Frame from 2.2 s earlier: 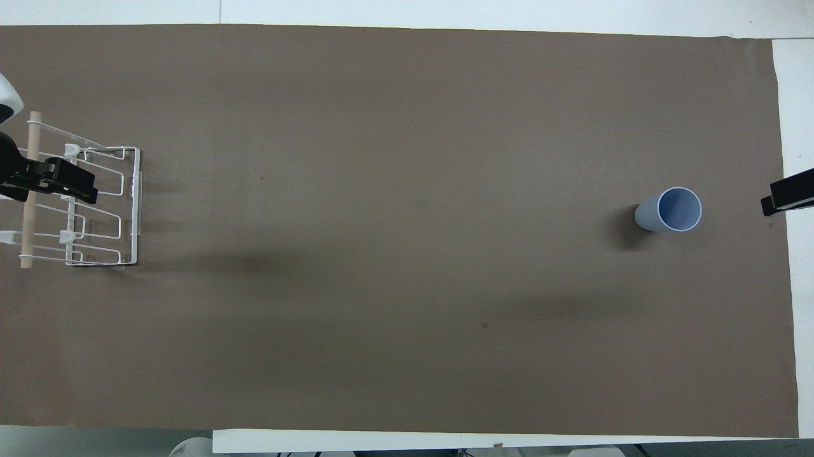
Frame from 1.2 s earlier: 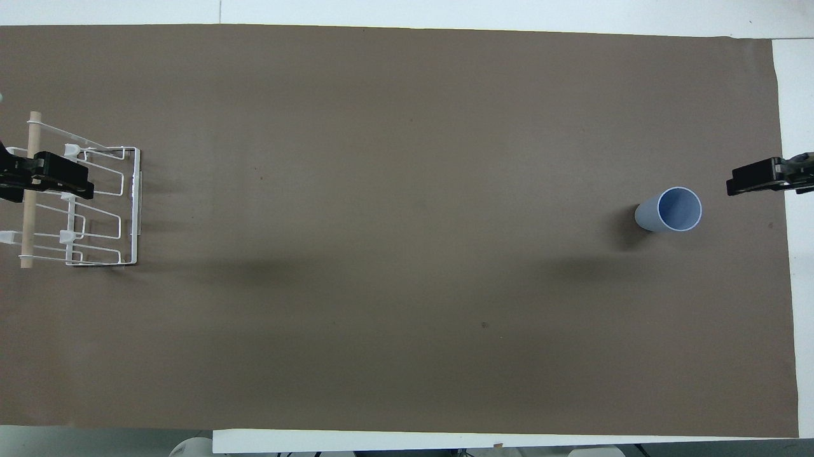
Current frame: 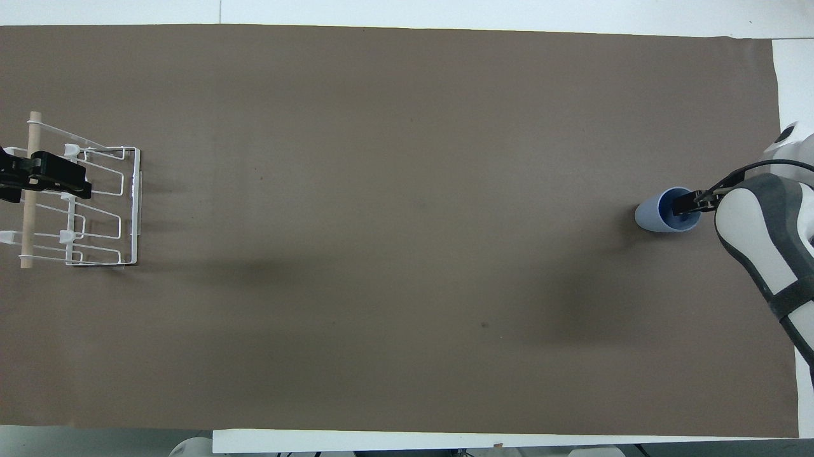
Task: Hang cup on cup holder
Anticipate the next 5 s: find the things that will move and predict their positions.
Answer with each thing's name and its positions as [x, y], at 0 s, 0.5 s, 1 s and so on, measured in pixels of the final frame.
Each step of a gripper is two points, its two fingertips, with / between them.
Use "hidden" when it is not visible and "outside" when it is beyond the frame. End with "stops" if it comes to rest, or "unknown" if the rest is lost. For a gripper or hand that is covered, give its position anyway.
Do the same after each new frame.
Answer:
blue plastic cup: [669, 209] [671, 213] [673, 212] [566, 196] [444, 198] [360, 204] [326, 205] [321, 207] [320, 213] [282, 221] [198, 219]
robot's left gripper: [82, 190]/[16, 195] [82, 190]/[16, 195] [82, 196]/[16, 201] [114, 185]/[54, 213] [193, 167]/[161, 228] [236, 136]/[232, 207] [296, 167]/[292, 233] [304, 181]/[300, 242] [306, 182]/[301, 230] [280, 185]/[274, 232] [184, 201]/[171, 245]
robot's right gripper: [722, 204]/[676, 209] [697, 213]/[685, 214] [691, 211]/[688, 212] [578, 194]/[576, 194] [455, 208]/[453, 208] [372, 210]/[370, 209] [345, 217]/[343, 217] [344, 216]/[341, 215] [346, 216]/[343, 215] [392, 196]/[361, 180] [591, 154]/[556, 139]

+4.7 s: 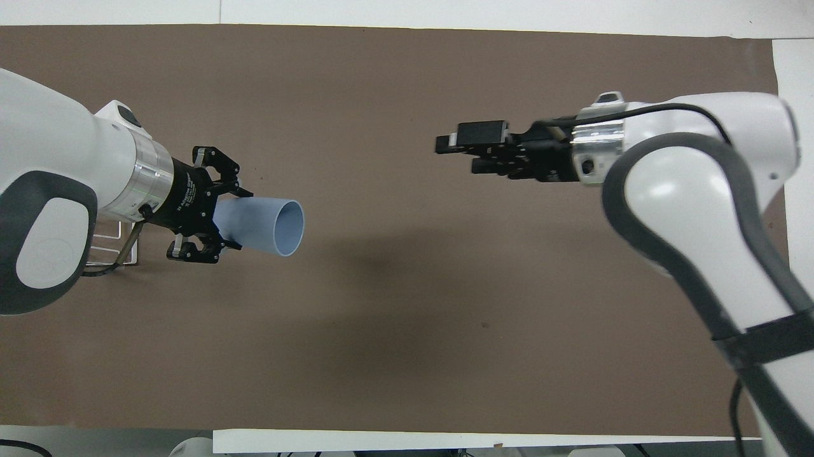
blue plastic cup: [259, 225] [157, 213] [82, 150] [39, 120] [43, 136] [69, 147] [82, 157] [97, 163] stops
robot's left gripper: [246, 195]/[237, 240] [136, 184]/[122, 227] [62, 123]/[41, 164] [36, 99]/[22, 142] [36, 118]/[25, 158] [67, 131]/[58, 168] [93, 129]/[84, 178] [131, 134]/[118, 180] [145, 154]/[106, 199] [94, 170]/[26, 191] [82, 180]/[12, 188]
robot's right gripper: [468, 167]/[435, 148] [668, 151]/[621, 146] outside/[762, 186] outside/[752, 194] outside/[756, 204] outside/[754, 219] stops

